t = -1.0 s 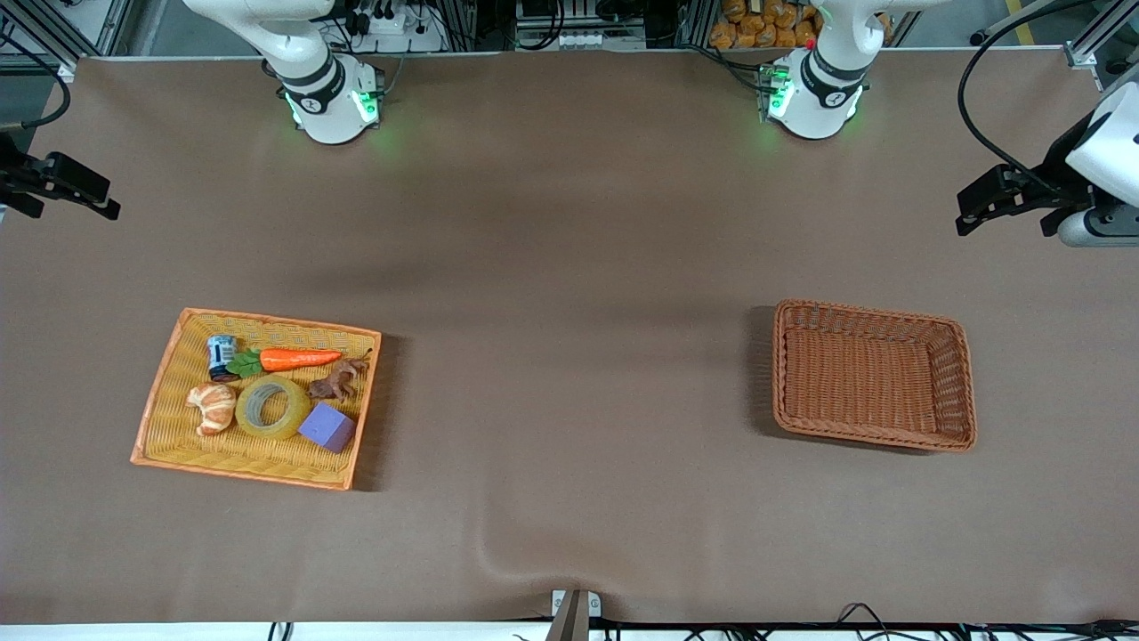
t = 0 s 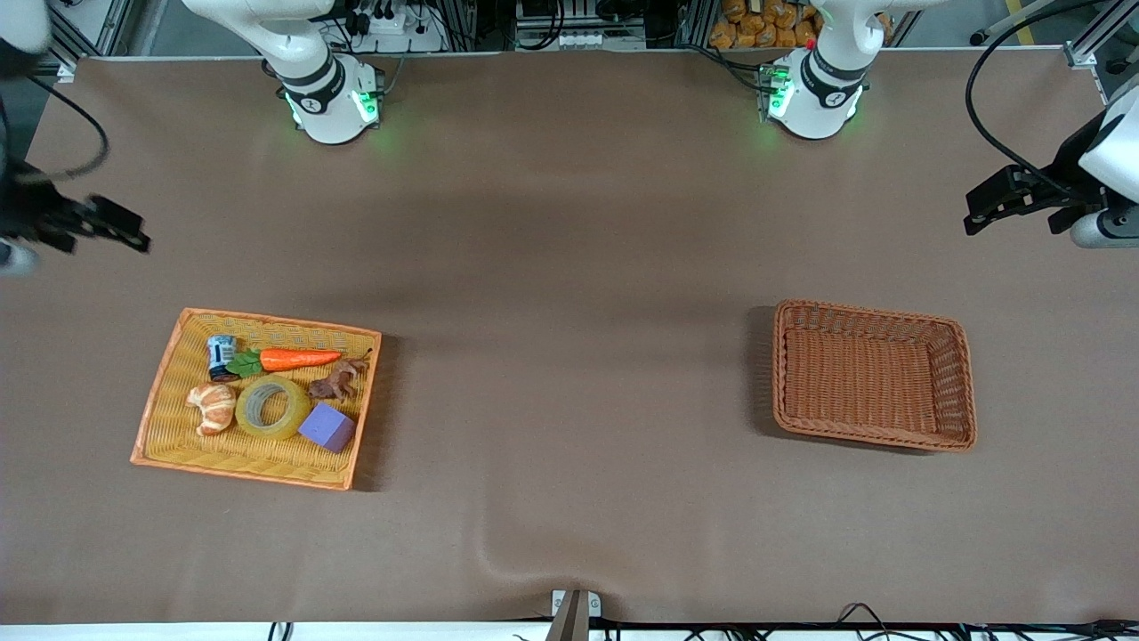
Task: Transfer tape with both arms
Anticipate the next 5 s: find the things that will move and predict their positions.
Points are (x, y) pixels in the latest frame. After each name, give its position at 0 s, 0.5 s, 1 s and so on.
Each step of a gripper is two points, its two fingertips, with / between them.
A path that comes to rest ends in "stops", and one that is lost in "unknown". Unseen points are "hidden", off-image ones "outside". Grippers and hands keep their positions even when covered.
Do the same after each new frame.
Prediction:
yellow tape roll: (272, 408) (272, 408) (272, 408) (272, 408) (273, 408) (277, 408) (469, 358) (566, 344) (583, 342) stops
robot's left gripper: (970, 229)/(1047, 227) (964, 229)/(1040, 228) (959, 229)/(1034, 228) (958, 229)/(1033, 228) (956, 230)/(1031, 229) (954, 230)/(1029, 229) (937, 233)/(1012, 234) (903, 269)/(972, 272) (871, 307)/(935, 311) (736, 336)/(794, 341) (601, 335)/(650, 338)
robot's right gripper: (77, 247)/(146, 246) (198, 372)/(256, 358) (233, 410)/(279, 386) (258, 408)/(299, 381) (282, 399)/(295, 390) (279, 395)/(289, 387) (485, 338)/(497, 333) (593, 332)/(604, 329) (554, 339)/(590, 331) (359, 368)/(416, 366) (183, 323)/(242, 326)

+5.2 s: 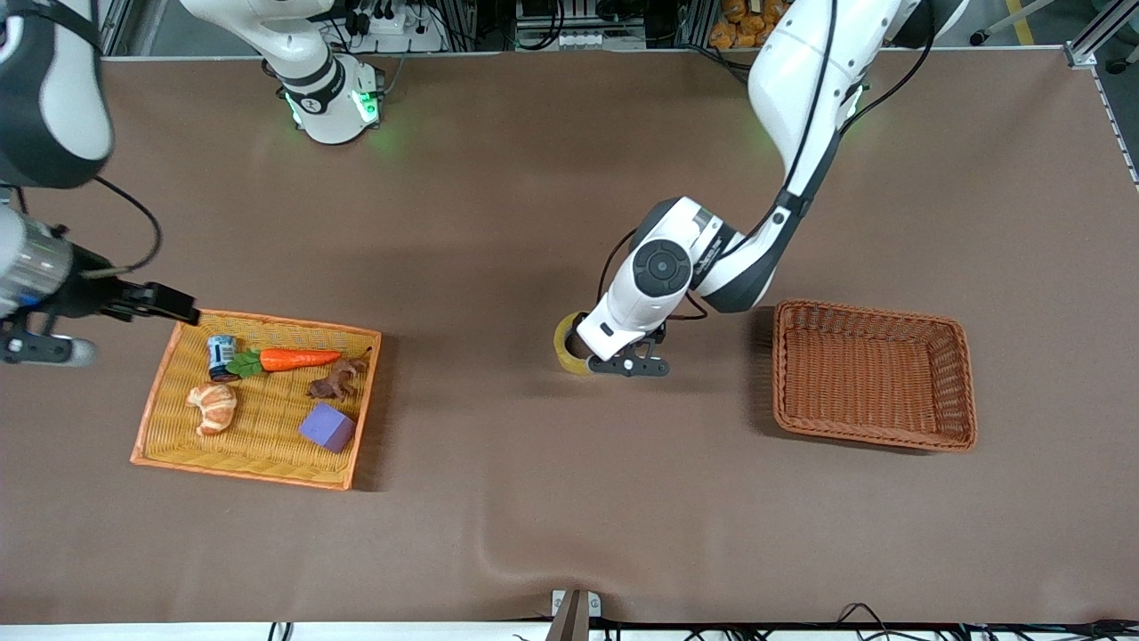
yellow tape roll: (584, 342) (584, 342) (586, 342) (648, 366) (716, 379) (787, 381) (851, 383) stops
robot's left gripper: (587, 337)/(635, 340) (593, 342)/(632, 345) (602, 343)/(618, 344) (630, 368)/(641, 368) (807, 378)/(820, 379) (877, 377)/(888, 378) (871, 391)/(903, 396) (870, 375)/(928, 378) (901, 342)/(964, 334) (929, 276)/(1001, 267) (944, 246)/(1017, 237)
robot's right gripper: (134, 315)/(195, 318) (76, 296)/(141, 297) (50, 259)/(117, 262) (46, 242)/(114, 245) (52, 240)/(119, 243) (42, 240)/(111, 244) (38, 235)/(108, 238) (45, 242)/(114, 245) (42, 243)/(111, 246) stops

